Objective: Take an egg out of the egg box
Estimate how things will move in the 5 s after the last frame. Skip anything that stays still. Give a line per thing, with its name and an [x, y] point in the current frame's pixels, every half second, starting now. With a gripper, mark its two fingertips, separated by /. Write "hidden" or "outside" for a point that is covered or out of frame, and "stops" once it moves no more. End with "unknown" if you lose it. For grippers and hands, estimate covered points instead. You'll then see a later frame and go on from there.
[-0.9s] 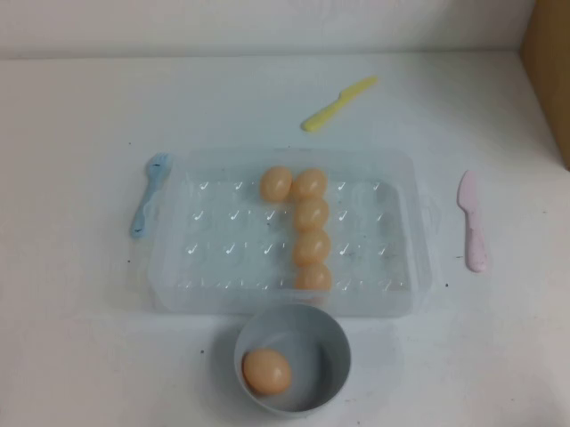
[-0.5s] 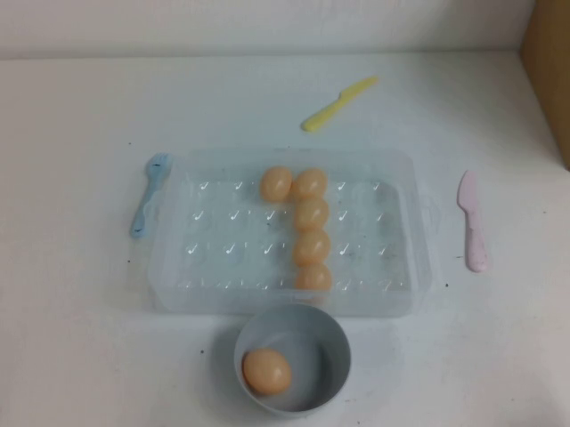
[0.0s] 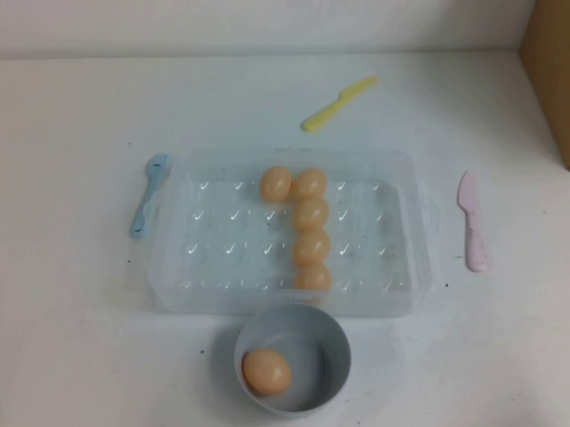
brown egg: [312, 248] [312, 248] [312, 248] [312, 248] [312, 248] [312, 248] [312, 248] [312, 248] [312, 248] [305, 222] [290, 248]
robot's right gripper: outside outside outside outside [525, 192]/[525, 192] [392, 207]/[392, 207] [312, 232]/[343, 219] [285, 239]/[332, 226] [290, 254]/[334, 241] [293, 244]/[325, 234] [244, 202]/[279, 185]

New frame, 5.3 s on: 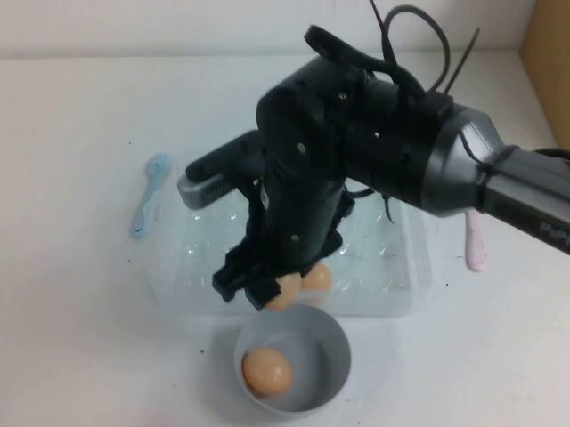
brown egg: [280, 289] [329, 349] [322, 351] [321, 356] [320, 361] [319, 366] stops
robot's right gripper: [256, 293]/[292, 269] [307, 355]/[343, 330] [298, 350]/[336, 324] [290, 326]/[326, 304] [372, 289]/[373, 289] [501, 329]/[501, 329] outside outside outside outside outside

